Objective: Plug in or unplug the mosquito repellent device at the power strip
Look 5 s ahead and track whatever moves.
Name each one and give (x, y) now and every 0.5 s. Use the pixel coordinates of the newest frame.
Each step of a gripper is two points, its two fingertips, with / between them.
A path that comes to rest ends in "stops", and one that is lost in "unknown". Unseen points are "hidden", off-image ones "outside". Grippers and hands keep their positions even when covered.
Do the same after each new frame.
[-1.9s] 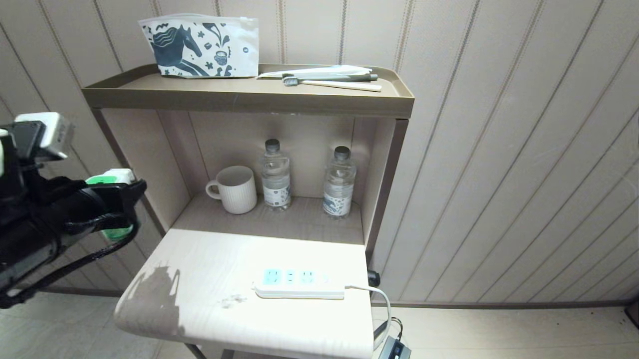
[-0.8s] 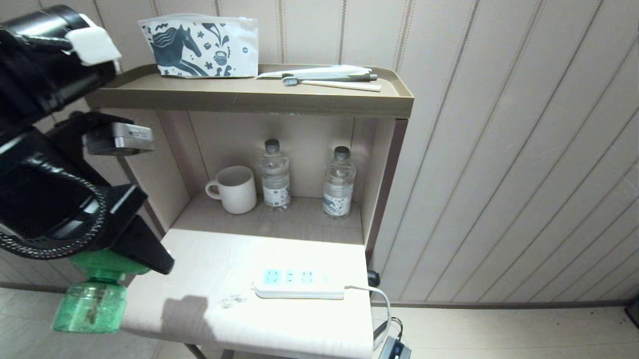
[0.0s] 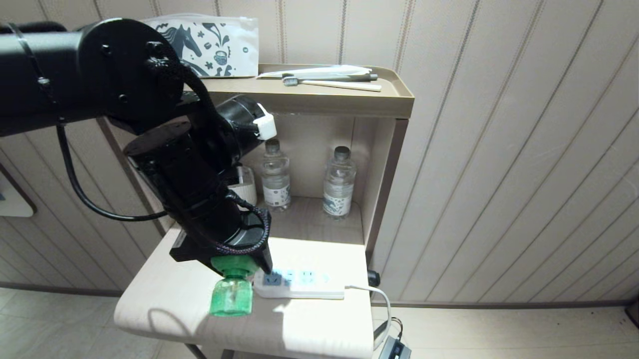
green and white mosquito repellent device: (236, 278) (261, 280) (246, 285) (233, 289) (244, 284) (258, 277) (268, 272) (268, 269) (262, 266) (247, 270) (233, 273)
left gripper: (228, 272)/(270, 272) (250, 275)/(289, 273) (236, 280)/(276, 278) (224, 285)/(262, 287) (235, 282)/(271, 283) (248, 276)/(284, 275) (258, 271)/(295, 268) (259, 267)/(296, 264) (252, 264)/(287, 260) (238, 268)/(274, 266) (224, 272)/(261, 273)

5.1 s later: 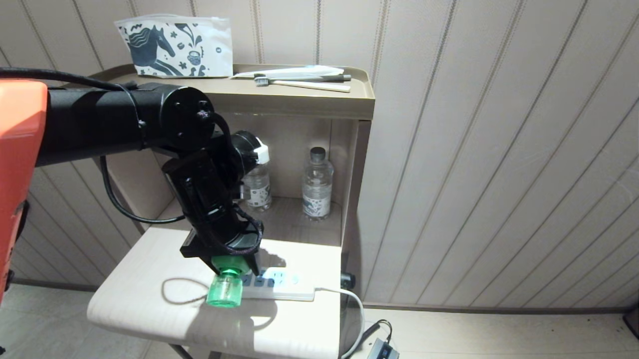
left gripper: (221, 273)/(258, 274) (221, 273)/(255, 273) (223, 269)/(257, 267) (223, 271)/(257, 269) (224, 272)/(258, 270) (224, 273)/(258, 272) (224, 274)/(258, 273) (230, 276)/(263, 274) (227, 275)/(261, 272) (220, 270)/(255, 268) (225, 254)/(260, 252)

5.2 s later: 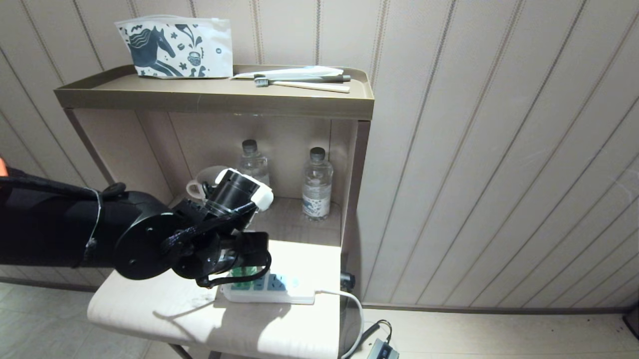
green and white mosquito repellent device: (240, 261) (243, 247) (239, 247) (236, 254) (237, 263) (239, 269) (242, 273) (239, 272) stops
left gripper: (230, 244)/(265, 242) (230, 232)/(266, 231) (226, 233)/(262, 233) (223, 242)/(259, 241) (223, 251)/(259, 250) (225, 256)/(261, 255) (228, 259)/(265, 256) (213, 257)/(272, 255) (203, 254)/(269, 251) (201, 249)/(265, 246) (203, 256)/(265, 253)

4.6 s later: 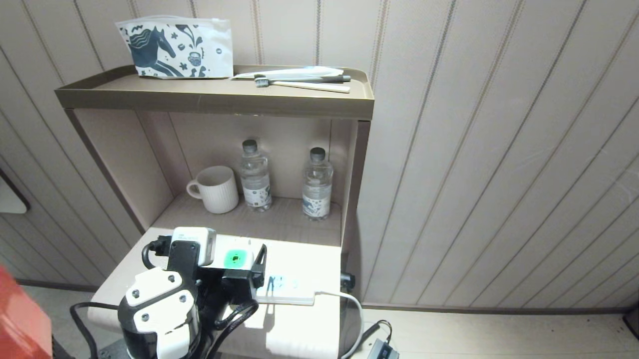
green and white mosquito repellent device: (237, 271) (237, 271) (237, 271) (238, 271) (238, 271) (239, 271) (238, 271) (236, 269) (212, 258) (155, 232) (45, 230)
left gripper: (201, 248)/(265, 245) (203, 257)/(265, 255) (205, 257)/(266, 254) (206, 255)/(268, 252) (207, 254)/(269, 251) (208, 253)/(269, 249) (214, 252)/(264, 247) (218, 249)/(259, 246) (197, 238)/(235, 236) (139, 214)/(185, 212) (33, 208)/(81, 207)

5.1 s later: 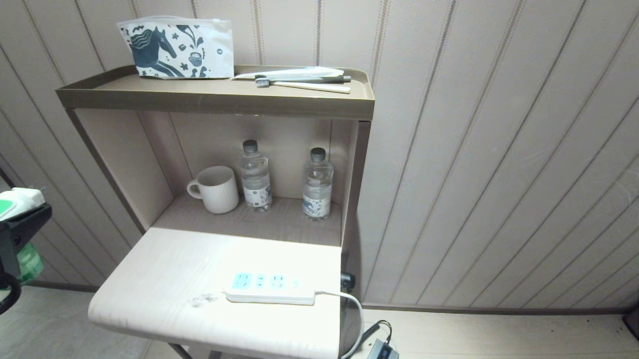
green and white mosquito repellent device: (12, 231) (7, 243) (12, 255) (31, 273) (61, 307) (73, 328) (154, 308) (210, 295) (219, 293) (222, 299) (226, 308)
left gripper: (2, 207)/(50, 207) (0, 213)/(39, 215) (3, 224)/(45, 227) (28, 243)/(71, 247) (60, 278)/(103, 282) (87, 295)/(129, 300) (157, 294)/(201, 300) (205, 290)/(241, 296) (211, 289)/(244, 293) (213, 296)/(247, 300) (216, 304)/(249, 308)

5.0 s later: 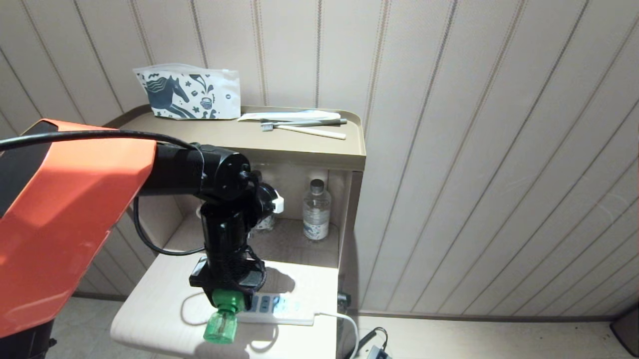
green and white mosquito repellent device: (226, 308) (227, 318) (231, 323) (238, 315) (244, 310) stops
left gripper: (216, 304)/(249, 308) (216, 314)/(250, 319) (219, 320)/(253, 322) (225, 309)/(256, 307) (230, 303)/(262, 300) stops

